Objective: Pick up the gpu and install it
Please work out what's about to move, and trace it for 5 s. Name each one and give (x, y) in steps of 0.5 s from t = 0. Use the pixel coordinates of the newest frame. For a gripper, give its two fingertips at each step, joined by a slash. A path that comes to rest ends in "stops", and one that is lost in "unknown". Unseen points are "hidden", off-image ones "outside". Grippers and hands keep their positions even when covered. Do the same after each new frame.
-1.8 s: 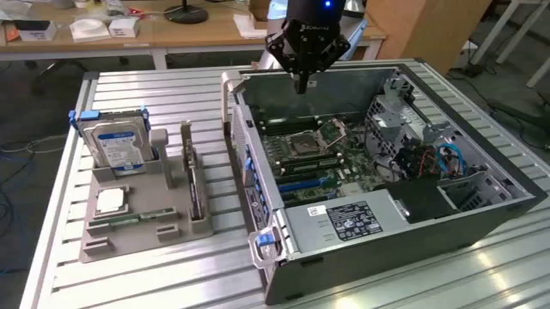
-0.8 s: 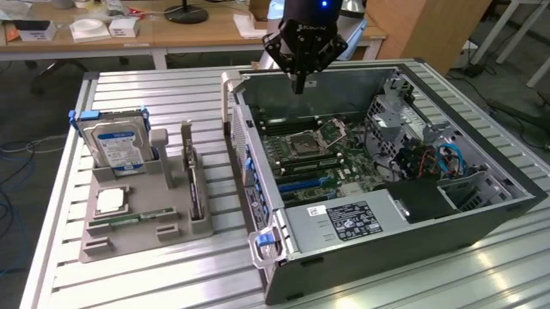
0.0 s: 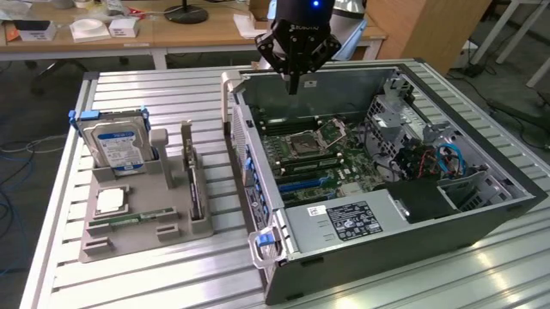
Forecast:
gripper: (290, 93)/(290, 93) (287, 94)/(287, 94) (284, 94)/(284, 94) (280, 94)/(280, 94) (276, 95)/(276, 95) (272, 95)/(272, 95) (268, 95)/(268, 95) (264, 96)/(263, 96) (258, 96)/(258, 96) (253, 97)/(253, 97) (247, 97)/(247, 97)

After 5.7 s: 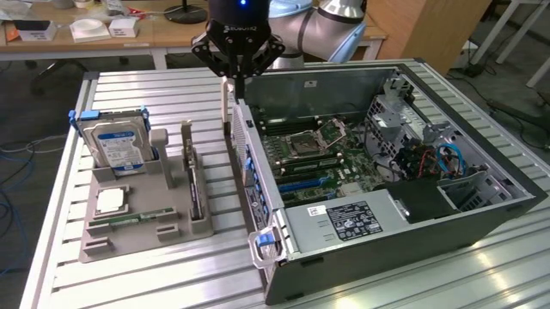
gripper: (239, 98)/(239, 98) (233, 99)/(233, 99) (227, 99)/(227, 99) (221, 100)/(221, 100) (215, 100)/(215, 100) (208, 101)/(208, 101) (201, 102)/(201, 102) (193, 102)/(193, 102) (186, 103)/(186, 103) (179, 104)/(179, 104) (175, 104)/(175, 104)

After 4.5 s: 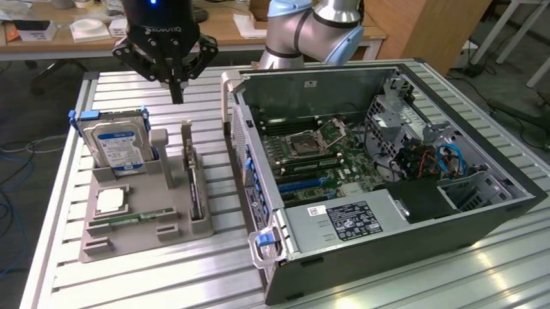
gripper: (179, 104)/(179, 104) (175, 104)/(175, 104) (175, 104)/(175, 104) (175, 104)/(175, 104) (179, 104)/(171, 105) (186, 103)/(164, 105) (191, 102)/(157, 104) (190, 102)/(156, 105) (190, 106)/(156, 109) (190, 111)/(156, 115) (187, 118)/(153, 121)

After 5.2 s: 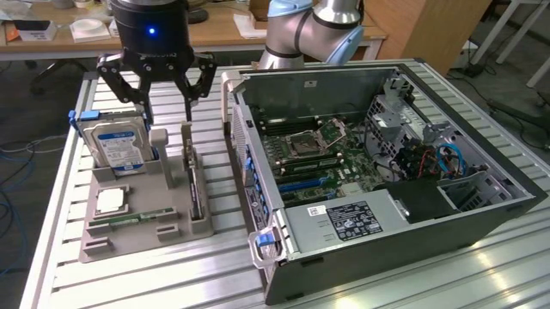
gripper: (187, 120)/(153, 123) (188, 124)/(154, 127) (190, 127)/(157, 131) (192, 131)/(159, 135) (193, 136)/(160, 139) (193, 139)/(161, 142) (194, 141)/(161, 145) (195, 143)/(162, 146) (196, 144)/(164, 147) (197, 146)/(165, 149) (198, 148)/(166, 152)

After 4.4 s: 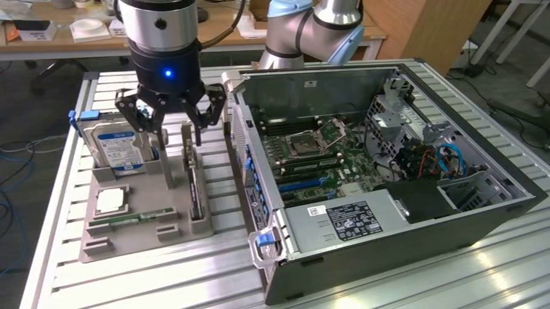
gripper: (197, 145)/(165, 149) (198, 148)/(166, 151) (199, 151)/(167, 154) (200, 153)/(168, 157) (201, 156)/(170, 160) (202, 159)/(170, 163) (202, 162)/(171, 166) (203, 165)/(172, 169) (203, 168)/(173, 172) stops

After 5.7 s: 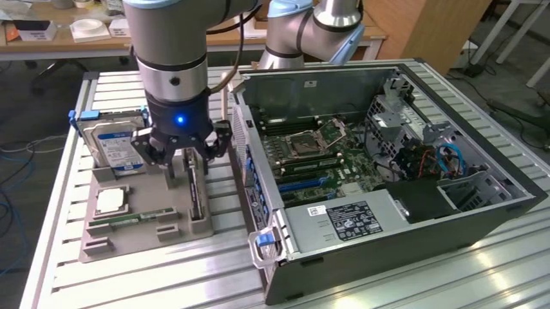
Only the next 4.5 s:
gripper: (204, 173)/(174, 177) (204, 175)/(175, 179) (204, 177)/(175, 181) (205, 179)/(175, 182) (205, 180)/(176, 184) (205, 182)/(176, 186) (205, 184)/(177, 188) (206, 186)/(178, 190) stops

